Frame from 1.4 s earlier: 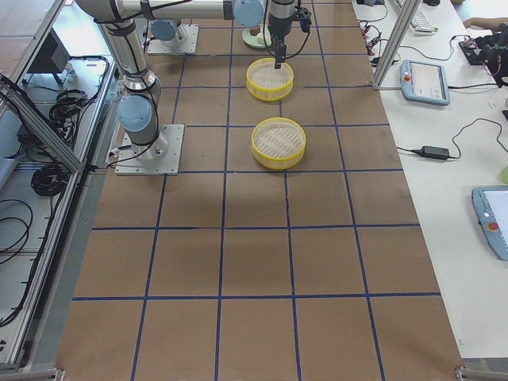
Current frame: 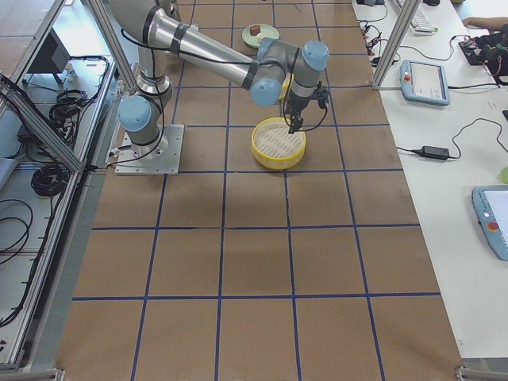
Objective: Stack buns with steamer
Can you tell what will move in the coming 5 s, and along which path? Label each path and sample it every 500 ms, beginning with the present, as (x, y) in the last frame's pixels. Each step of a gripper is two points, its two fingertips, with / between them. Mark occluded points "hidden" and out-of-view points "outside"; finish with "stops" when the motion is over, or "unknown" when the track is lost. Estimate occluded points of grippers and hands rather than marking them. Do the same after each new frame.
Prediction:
yellow steamer basket: (279, 143) (279, 143) (279, 143) (280, 139) (282, 130) (282, 116) (283, 102) (283, 100) (282, 98) (279, 85) (277, 75)
right gripper: (291, 133)/(296, 129) (289, 146)/(292, 141) (286, 158)/(288, 153) (287, 160)/(289, 156) (290, 148)/(291, 145) (290, 134)/(291, 131) (290, 119)/(291, 116) (290, 117)/(291, 114) (289, 115)/(290, 112) (284, 101)/(285, 98) (279, 90)/(281, 87)
left gripper: outside outside outside (264, 42)/(267, 38) (264, 42)/(267, 39) (268, 45)/(270, 42) (271, 49)/(273, 46) (273, 55)/(275, 52) (273, 57)/(275, 54) (266, 42)/(268, 39) (260, 30)/(263, 27)

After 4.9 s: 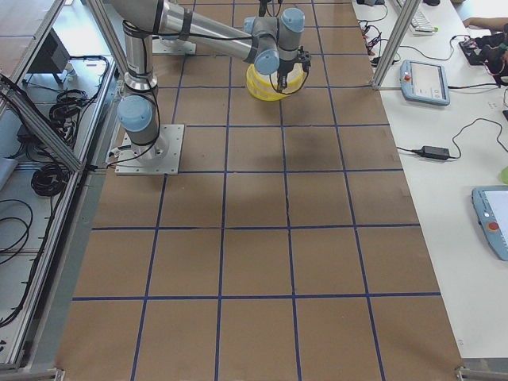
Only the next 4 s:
yellow steamer basket: (277, 76) (276, 72) (275, 67) (272, 68) stops
right gripper: (280, 91)/(282, 88) (277, 87)/(279, 84) (275, 83)/(276, 79) (272, 84)/(274, 81) (270, 86)/(272, 83) (273, 83)/(275, 79) (279, 75)/(281, 71) (273, 65)/(275, 60) (270, 60)/(272, 55)
left gripper: (261, 30)/(264, 27) (257, 31)/(260, 28) (254, 33)/(257, 29) outside outside outside outside outside (285, 52)/(287, 47)

